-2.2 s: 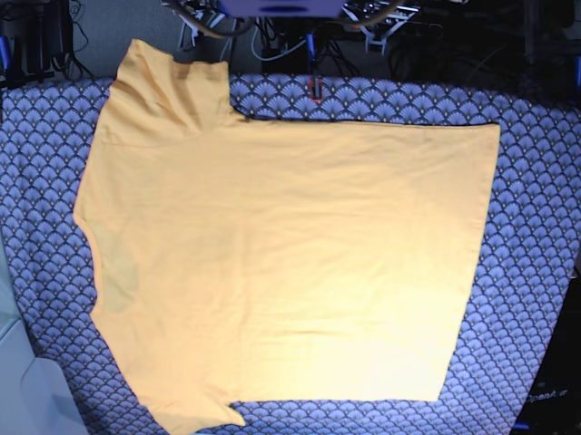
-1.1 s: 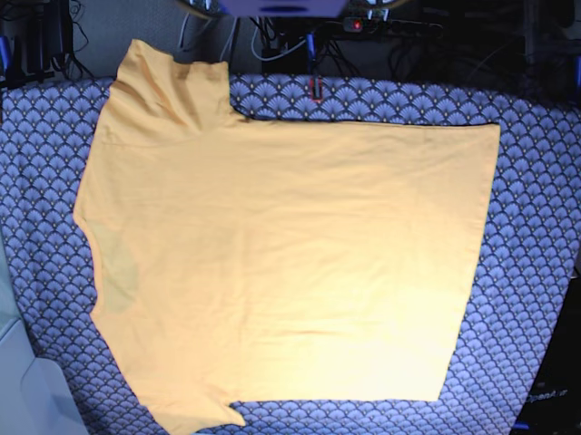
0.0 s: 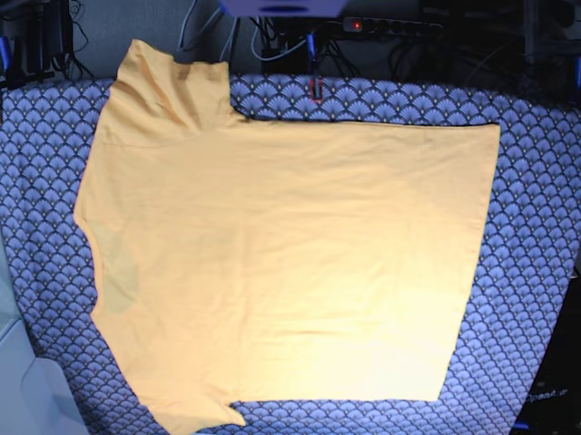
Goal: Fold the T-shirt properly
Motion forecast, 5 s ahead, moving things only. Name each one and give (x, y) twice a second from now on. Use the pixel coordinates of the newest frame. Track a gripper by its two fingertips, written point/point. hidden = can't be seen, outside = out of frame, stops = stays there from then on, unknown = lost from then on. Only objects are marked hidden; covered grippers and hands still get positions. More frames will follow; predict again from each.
robot's left gripper: outside outside (471, 72)/(471, 72) (518, 106)/(518, 106) (537, 117)/(536, 117) (536, 119)/(536, 119) (536, 119)/(536, 119) (539, 127)/(534, 127) (524, 127)/(507, 130) (499, 134)/(483, 135) (507, 130)/(491, 133)
robot's right gripper: outside (154, 8)/(152, 8) (152, 75)/(150, 75) (127, 121)/(114, 121) (132, 105)/(121, 104) (127, 95)/(118, 93) (135, 94)/(132, 94) (133, 97)/(132, 97) stops

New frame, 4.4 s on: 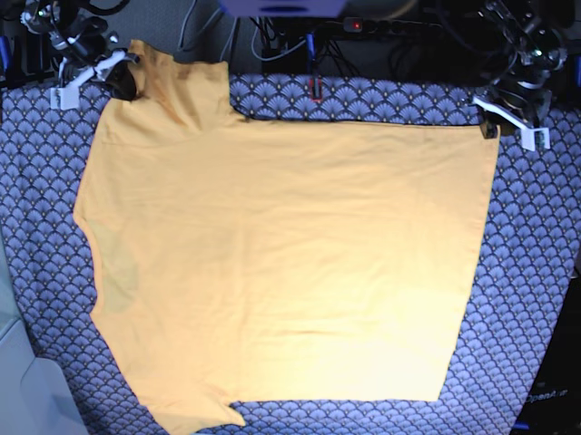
robot's left gripper: (501, 134)/(485, 136) (499, 131)/(483, 133) (504, 133)/(489, 137) (502, 136)/(488, 140) (494, 131)/(494, 132) (504, 135)/(504, 135) (509, 152)/(508, 152) stops
robot's right gripper: (132, 97)/(131, 97) (131, 97)/(130, 97) (130, 97)/(128, 97) (130, 97)/(128, 97) (130, 98)/(128, 98) (127, 103)/(126, 103) (105, 137)/(103, 138) (120, 122)/(118, 123) (127, 119)/(112, 120) (111, 120)/(97, 119) (116, 119)/(102, 118)

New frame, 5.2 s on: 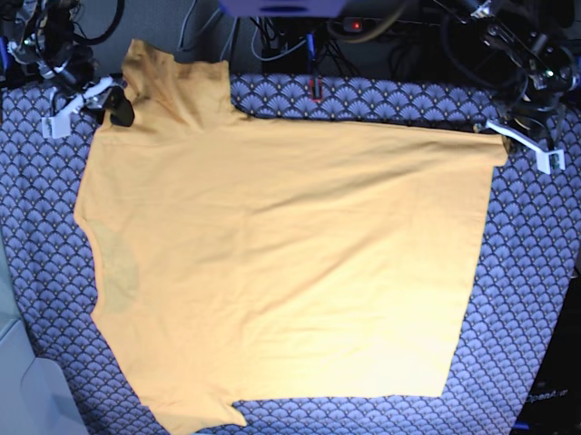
yellow T-shirt: (276, 247) (276, 247) (275, 249) (273, 265) (271, 283) (271, 297) (271, 311) (271, 314) (271, 316) stops
robot's left gripper: (508, 151)/(508, 151) (508, 151)/(508, 151) (517, 166)/(516, 166) (518, 187)/(517, 187) (496, 222)/(496, 222) (473, 269)/(472, 269) (487, 304)/(487, 305) (472, 320)/(472, 320) (466, 338)/(465, 338) (475, 340)/(475, 340) (464, 345)/(464, 345)
robot's right gripper: (132, 120)/(117, 120) (130, 117)/(129, 117) (122, 141)/(121, 141) (111, 181)/(110, 181) (108, 221)/(107, 221) (114, 263)/(113, 263) (107, 288)/(106, 288) (136, 299)/(135, 299) (123, 309)/(122, 309) (116, 319)/(115, 319) (124, 306)/(122, 306)

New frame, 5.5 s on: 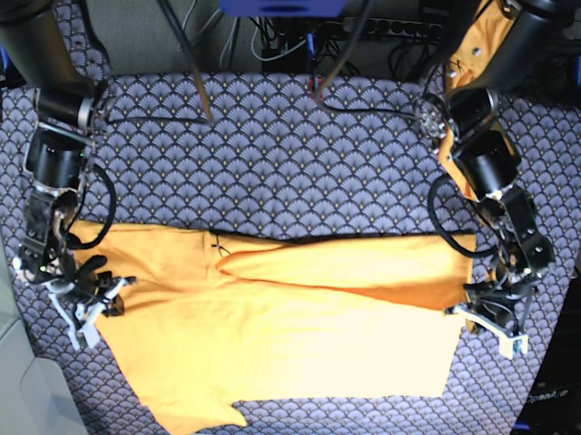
yellow T-shirt: (271, 319) (271, 319) (271, 319) (271, 319) (271, 319) (271, 319) (271, 319) (271, 319) (271, 318) (272, 311) (274, 292)
robot's left gripper: (470, 331)/(468, 331) (484, 305)/(462, 309) (470, 268)/(448, 271) (471, 264)/(449, 268) (487, 247)/(466, 253) (487, 248)/(467, 255) (473, 250)/(452, 257) (480, 242)/(461, 251) (467, 248)/(464, 249) (468, 240)/(467, 241) (495, 223)/(493, 223)
robot's right gripper: (123, 310)/(122, 310) (127, 311)/(107, 314) (94, 273)/(75, 274) (93, 237)/(74, 237) (99, 234)/(84, 234) (95, 235)/(93, 234) (95, 234)/(94, 234) (95, 234)/(94, 234) (95, 234)/(93, 234) (94, 232)/(92, 232) (87, 198)/(85, 198)

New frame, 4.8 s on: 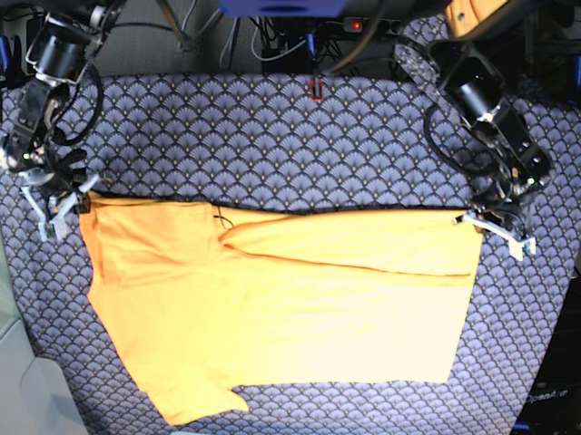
yellow T-shirt: (273, 300) (274, 280) (275, 260) (278, 243) (276, 225) (275, 214) stops
robot's left gripper: (480, 228)/(478, 229) (500, 211)/(499, 212) (503, 180)/(501, 180) (495, 158)/(494, 158) (496, 141)/(495, 141) (500, 125)/(499, 125) (508, 125)/(494, 125) (534, 123)/(511, 126) (554, 211)/(529, 215) (473, 297)/(448, 296) (463, 294)/(439, 293)
robot's right gripper: (89, 209)/(87, 210) (68, 187)/(65, 187) (74, 166)/(72, 166) (84, 137)/(82, 137) (81, 127)/(79, 127) (68, 112)/(66, 112) (74, 112)/(60, 112) (42, 123)/(23, 121) (43, 221)/(21, 220) (92, 297)/(73, 297) (124, 286)/(106, 287)

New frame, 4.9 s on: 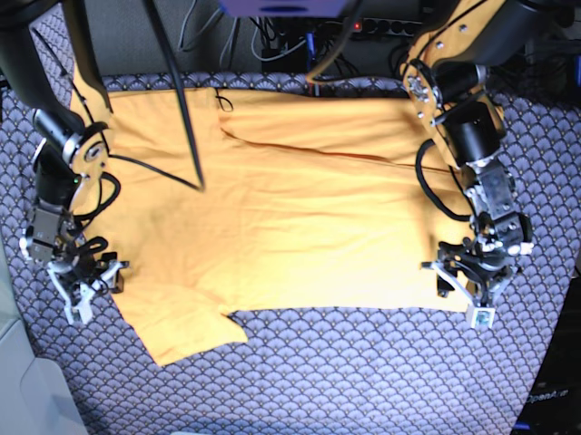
yellow T-shirt: (275, 211) (275, 211) (275, 211) (275, 211) (275, 211) (275, 211) (275, 208) (275, 206) (275, 194) (276, 180) (276, 163)
robot's left gripper: (464, 294)/(440, 293) (462, 285)/(438, 283) (473, 302)/(449, 301) (474, 289)/(451, 292) (481, 291)/(460, 297) (476, 290)/(455, 296) (464, 293)/(463, 293) (469, 284)/(468, 284) (470, 271)/(469, 271) (489, 242)/(488, 242) (494, 213)/(493, 213)
robot's right gripper: (122, 288)/(104, 289) (128, 281)/(110, 282) (118, 278)/(116, 278) (118, 278)/(117, 278) (118, 278)/(117, 278) (118, 278)/(117, 278) (118, 278)/(116, 278) (103, 269)/(102, 269) (92, 251)/(91, 251) (90, 228)/(88, 229) (84, 189)/(82, 189)

